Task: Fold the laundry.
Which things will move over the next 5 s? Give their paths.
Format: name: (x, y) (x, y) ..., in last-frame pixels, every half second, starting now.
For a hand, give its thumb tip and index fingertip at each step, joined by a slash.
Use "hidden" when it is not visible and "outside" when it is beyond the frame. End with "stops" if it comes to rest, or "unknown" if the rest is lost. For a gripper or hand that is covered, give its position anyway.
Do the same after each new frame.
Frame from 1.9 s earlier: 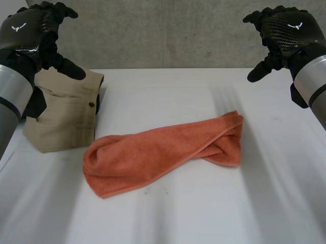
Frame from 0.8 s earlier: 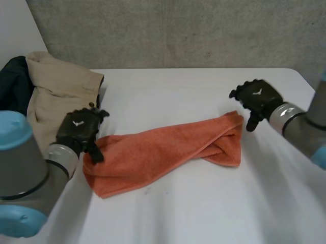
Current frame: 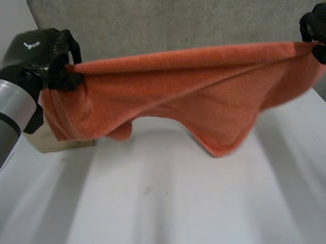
orange towel: (181, 91) (191, 53) (176, 121) (181, 129) (188, 126) (198, 106) (201, 75) (193, 60) (190, 110) (195, 144) (196, 130)
left robot hand: (81, 79)/(78, 64) (99, 22)/(99, 7) (110, 126)/(113, 111) (100, 165)/(110, 139) (90, 169)/(101, 138) (77, 118)/(82, 96) (69, 88)/(71, 70) outside (96, 134)/(106, 114) (92, 170)/(107, 146) (107, 123)/(115, 103)
right robot hand: (315, 52)/(306, 41) (294, 19)/(292, 3) (260, 115)/(250, 102) (261, 127)/(250, 112) (275, 119)/(266, 103) (307, 81)/(303, 64) (325, 58)/(325, 41) outside (289, 125)/(277, 110) (292, 150)/(276, 134) (262, 114)/(253, 97)

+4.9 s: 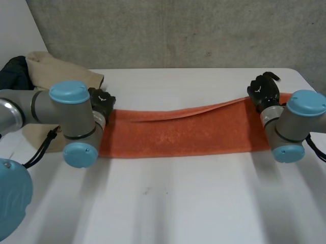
orange towel: (196, 129) (194, 132) (194, 134) (189, 133) (186, 134) (183, 136) (180, 138) (180, 138) (177, 140) (171, 145) (168, 145)
left robot hand: (107, 121)/(114, 104) (105, 133)/(118, 100) (111, 130)/(124, 93) (105, 115)/(118, 77) (101, 113)/(114, 73) (97, 122)/(111, 78) (103, 129)/(118, 81) (137, 127)/(152, 79) (121, 125)/(135, 75) (143, 135)/(153, 88) (149, 144)/(162, 100)
right robot hand: (258, 107)/(250, 93) (280, 139)/(266, 112) (288, 154)/(275, 128) (289, 149)/(278, 130) (252, 151)/(240, 135) (191, 157)/(173, 140) (158, 163)/(136, 140) (216, 157)/(199, 119) (185, 145)/(169, 123) (179, 155)/(165, 122) (204, 149)/(193, 109)

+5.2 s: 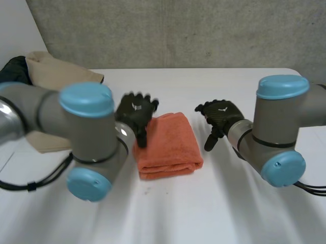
orange towel: (167, 146) (191, 132) (215, 118) (270, 101) (299, 102) stops
khaki shorts: (61, 104) (61, 104) (61, 104) (61, 104) (61, 104) (71, 107) (121, 121) (171, 135) (183, 146) (186, 156) (176, 129)
left robot hand: (142, 146)/(156, 102) (154, 140)/(176, 94) (165, 135)/(196, 86) (173, 127)/(209, 74) (170, 122)/(203, 68) (147, 96)/(164, 41) (162, 99)/(176, 59) (177, 103)/(188, 78) (154, 130)/(167, 103) (122, 162)/(137, 131) (101, 113)/(106, 93)
right robot hand: (207, 149)/(196, 110) (221, 134)/(214, 102) (235, 118)/(233, 95) (283, 104)/(289, 83) (304, 105)/(312, 76) (284, 101)/(271, 57) (274, 119)/(259, 74) (265, 138)/(247, 92) (255, 168)/(235, 124) (246, 200)/(223, 160) (260, 146)/(247, 130)

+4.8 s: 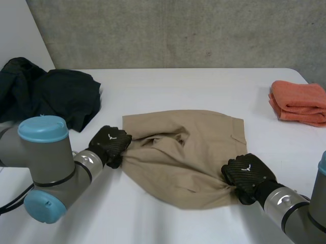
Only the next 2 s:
khaki shorts: (187, 157) (158, 87) (174, 99) (174, 125) (174, 150)
left robot hand: (118, 163)/(129, 143) (75, 39)/(73, 18) (108, 48)/(113, 33) (105, 128)/(115, 110) (102, 208)/(117, 186)
right robot hand: (241, 198)/(226, 179) (289, 70)/(278, 57) (256, 69)/(247, 56) (259, 121)/(245, 106) (261, 173)/(243, 156)

